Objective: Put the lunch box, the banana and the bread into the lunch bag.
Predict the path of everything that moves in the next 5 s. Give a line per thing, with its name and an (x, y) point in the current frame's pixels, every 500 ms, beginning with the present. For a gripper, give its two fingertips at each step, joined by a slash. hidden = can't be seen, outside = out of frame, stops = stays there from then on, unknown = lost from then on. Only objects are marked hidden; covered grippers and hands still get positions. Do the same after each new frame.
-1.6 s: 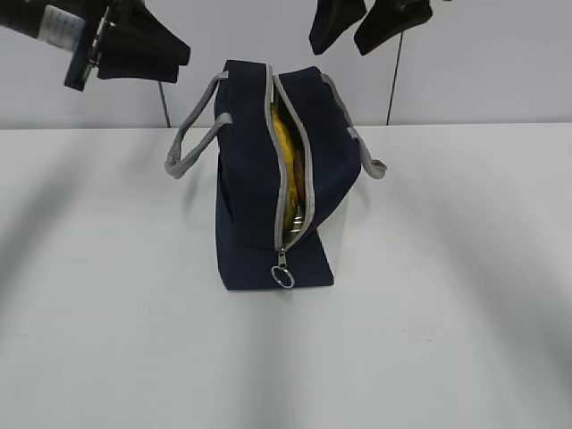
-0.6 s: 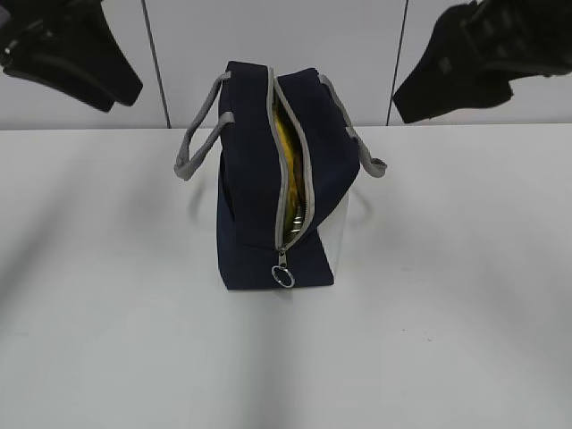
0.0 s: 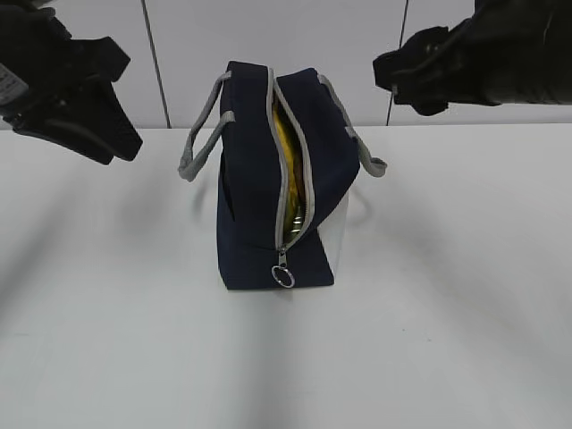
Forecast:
robot's left gripper: (117, 157)/(137, 154) (118, 155)/(137, 152) (125, 151)/(144, 146) (125, 151)/(144, 147) (119, 202)/(138, 199) (114, 203)/(133, 201) stops
robot's right gripper: (381, 75)/(422, 57) (377, 149)/(418, 131) (396, 201)/(437, 185) (398, 182)/(440, 166) (351, 229)/(386, 206) (307, 297)/(335, 268) (284, 296)/(304, 273) (276, 293)/(291, 277) (279, 280)/(281, 278) (280, 279)/(280, 279) (285, 274)/(285, 274)

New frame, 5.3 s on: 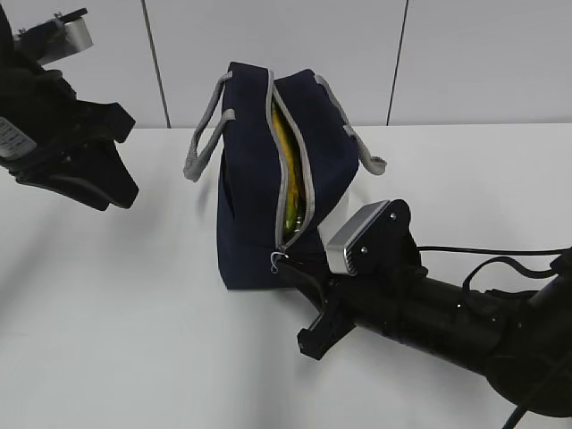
robot's left gripper: (114, 203)/(133, 201) (114, 203)/(134, 201) (114, 202)/(134, 200) (117, 196)/(136, 195) (128, 184)/(147, 183) (142, 193)/(160, 192) (146, 192)/(164, 192) (156, 185)/(173, 184) (162, 183)/(179, 182) (173, 179)/(189, 177) (177, 176)/(193, 175)
robot's right gripper: (282, 265)/(282, 265) (274, 252)/(274, 252) (277, 248)/(277, 248) (262, 235)/(262, 235) (258, 215)/(258, 215) (246, 198)/(246, 198) (232, 177)/(232, 177) (246, 148)/(246, 148) (277, 115)/(277, 115) (267, 70)/(267, 70) (259, 126)/(259, 126)

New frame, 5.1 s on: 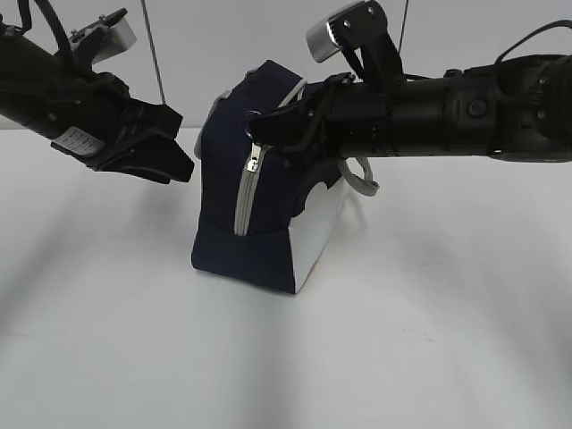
robot's left gripper: (177, 176)/(193, 175) (181, 173)/(197, 173) (194, 181)/(209, 181) (202, 175)/(213, 176) (153, 152)/(158, 152) (165, 162)/(172, 163) (194, 168)/(208, 178) (206, 174)/(215, 179) (216, 177)/(217, 177) (223, 178)/(224, 178) (220, 194)/(220, 194)
robot's right gripper: (258, 126)/(258, 126) (251, 82)/(251, 82) (250, 73)/(250, 73) (251, 106)/(251, 106) (251, 108)/(251, 108) (252, 110)/(252, 110) (252, 110)/(252, 110) (252, 110)/(252, 110) (252, 110)/(252, 110) (250, 98)/(250, 98) (255, 60)/(255, 60)

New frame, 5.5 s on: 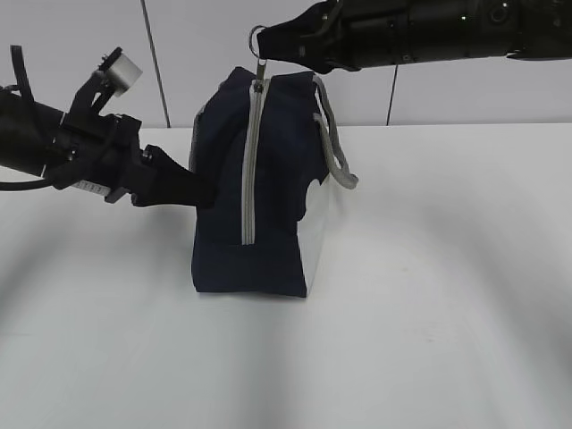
navy lunch bag with grey zipper: (259, 182) (256, 188) (254, 193) (253, 195) (251, 199) (249, 204) (240, 212) (246, 209) (242, 211) stops
robot's left gripper: (217, 201)/(217, 201) (215, 211)/(215, 211) (213, 219)/(213, 219) (211, 227)/(211, 227) (209, 235)/(209, 235) (202, 247)/(202, 247) (187, 260)/(187, 260) (200, 216)/(204, 218) (163, 107)/(176, 93) (174, 116)/(188, 97) (194, 127)/(208, 107)
robot's right gripper: (270, 40)/(270, 40) (254, 37)/(254, 37) (260, 37)/(260, 37) (265, 45)/(265, 45) (257, 48)/(257, 48) (251, 54)/(251, 54) (248, 57)/(248, 57) (248, 69)/(248, 69) (252, 72)/(252, 72) stops

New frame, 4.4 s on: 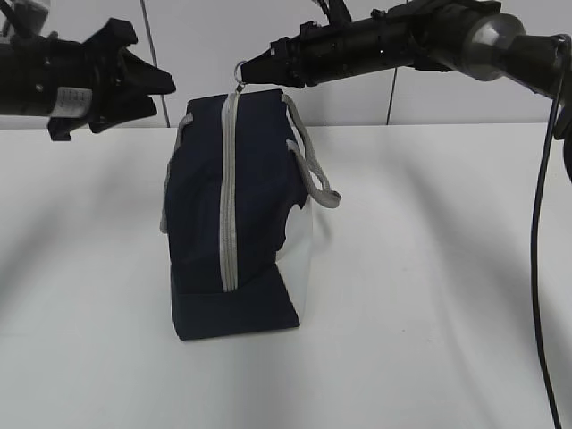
navy lunch bag with grey zipper: (239, 212) (239, 212) (242, 213) (244, 214) (247, 215) (251, 216) (258, 216) (259, 217) (256, 218) (254, 219) (239, 220)
robot's left gripper: (163, 105)/(178, 85) (190, 121)/(203, 101) (202, 127)/(212, 113) (223, 115)/(224, 114) (238, 121)/(239, 119) (233, 115)/(234, 114) (227, 102)/(228, 101) (227, 102)/(228, 101) (226, 102)/(227, 101) (219, 100)/(226, 95) (176, 96)/(204, 80)
robot's right gripper: (253, 72)/(253, 72) (253, 72)/(253, 72) (254, 72)/(254, 72) (251, 64)/(251, 64) (250, 63)/(250, 63) (252, 74)/(252, 74) (254, 94)/(254, 94) (254, 104)/(254, 104) (255, 108)/(255, 108) (252, 103)/(271, 114) (252, 25)/(276, 36)

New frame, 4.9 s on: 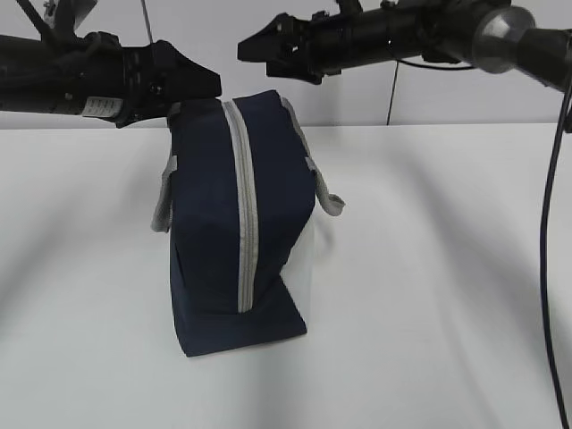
robot's left gripper: (193, 101)/(220, 86) (116, 88)/(149, 72) (20, 184)/(61, 178) outside outside outside outside outside stops
robot's right gripper: (250, 50)/(274, 62) (265, 9)/(289, 18) (284, 3)/(317, 5) (321, 68)/(365, 48) (406, 171)/(449, 143) (363, 261)/(404, 228) (430, 257)/(477, 220) outside outside outside outside

